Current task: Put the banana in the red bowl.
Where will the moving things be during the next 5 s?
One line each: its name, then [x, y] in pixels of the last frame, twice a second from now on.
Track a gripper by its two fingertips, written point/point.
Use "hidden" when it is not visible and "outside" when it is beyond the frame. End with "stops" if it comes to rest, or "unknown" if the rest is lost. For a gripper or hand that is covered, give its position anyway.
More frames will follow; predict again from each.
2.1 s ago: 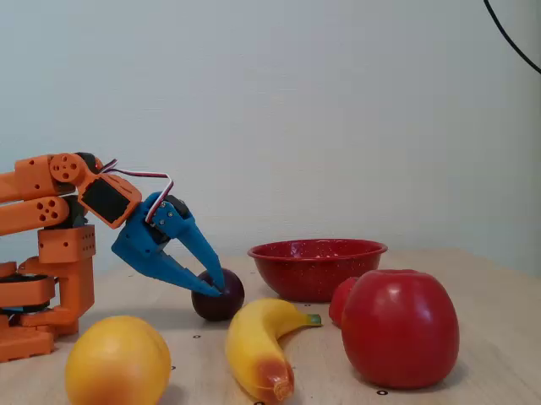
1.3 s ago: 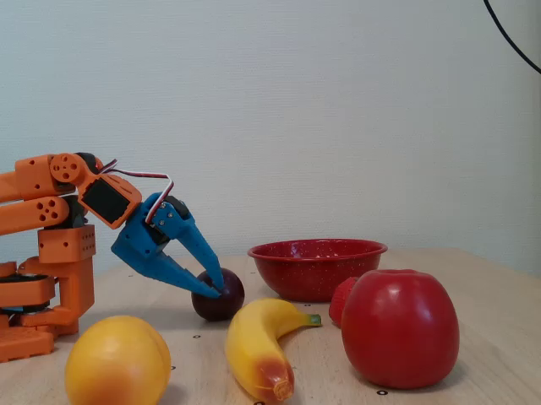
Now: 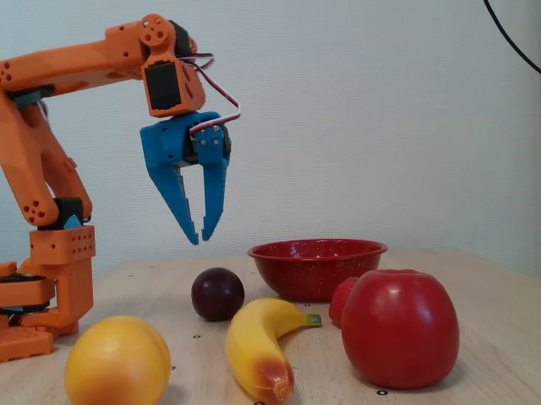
blue gripper: [196, 244]/[205, 240] [181, 276]/[298, 242] [194, 318]/[328, 273] [199, 342]/[340, 293] [202, 359]/[342, 313] [206, 359]/[343, 310] [207, 359]/[343, 310] [209, 364]/[343, 317] [210, 364]/[324, 341] [213, 364]/[301, 355] [215, 360]/[281, 351]

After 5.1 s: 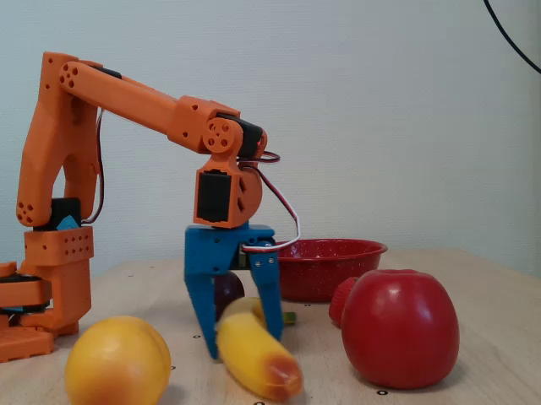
yellow banana: [255, 347] [236, 305] [273, 214] [298, 185] [311, 206] [316, 224] [318, 242] [322, 242] [337, 244] stops
blue gripper: [215, 359]/[277, 349] [201, 316]/[258, 307] [242, 237]/[292, 224] [271, 213]/[312, 195] [286, 231]/[319, 208] [287, 234]/[307, 219] [286, 230]/[293, 224] [271, 215]/[277, 207] [236, 274]/[242, 266] [235, 283]/[239, 274] [231, 281]/[235, 273]

